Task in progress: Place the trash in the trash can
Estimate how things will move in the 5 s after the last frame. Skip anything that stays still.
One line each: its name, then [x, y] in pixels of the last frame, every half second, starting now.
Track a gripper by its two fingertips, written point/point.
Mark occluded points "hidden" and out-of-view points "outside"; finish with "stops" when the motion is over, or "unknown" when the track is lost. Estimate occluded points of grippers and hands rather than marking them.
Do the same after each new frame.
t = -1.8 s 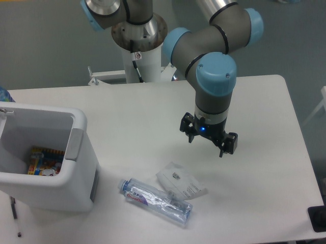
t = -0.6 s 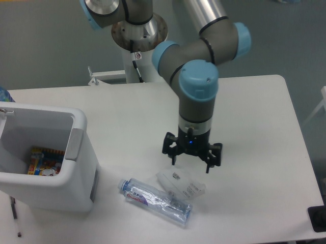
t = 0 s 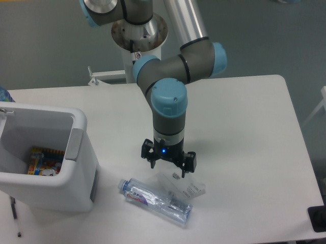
white plastic wrapper: [181, 182] [181, 182] [181, 183] [179, 183] [170, 182] [154, 182] [134, 174] [99, 155] [56, 138] [44, 135] [52, 155]
gripper: [182, 175]/[153, 166] [180, 172]/[156, 160] [177, 174]/[162, 166] [170, 172]/[170, 172] [168, 172]/[168, 172] [164, 168]/[164, 168] [139, 159]/[139, 159] [111, 137]/[111, 137] [53, 118]/[53, 118] [38, 115]/[36, 114] [56, 122]/[21, 98]

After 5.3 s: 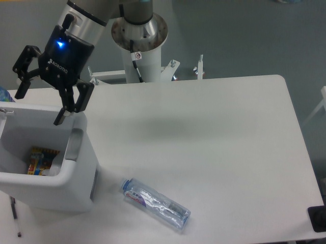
gripper: [56, 123]/[20, 99] [102, 159]/[63, 139] [160, 181]/[127, 177] [176, 197]/[148, 207] [183, 200]/[159, 219] [190, 202]/[170, 224] [187, 206]/[167, 228] [181, 211]/[168, 226] [181, 213]/[169, 226] [180, 219]/[166, 232] [183, 221]/[165, 232]

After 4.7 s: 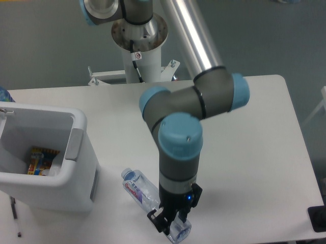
clear plastic bottle: [156, 205] [150, 202] [125, 185] [73, 170] [28, 171] [18, 175] hidden [49, 168] stops
gripper: [183, 218]/[167, 231] [179, 221]/[158, 230] [149, 204]/[121, 203] [95, 181]/[62, 172] [26, 191]/outside [23, 194]/outside [32, 187]/outside [49, 193]/[3, 170] [186, 193]/[145, 188] [219, 183]/[182, 178] [221, 170]/[189, 158]

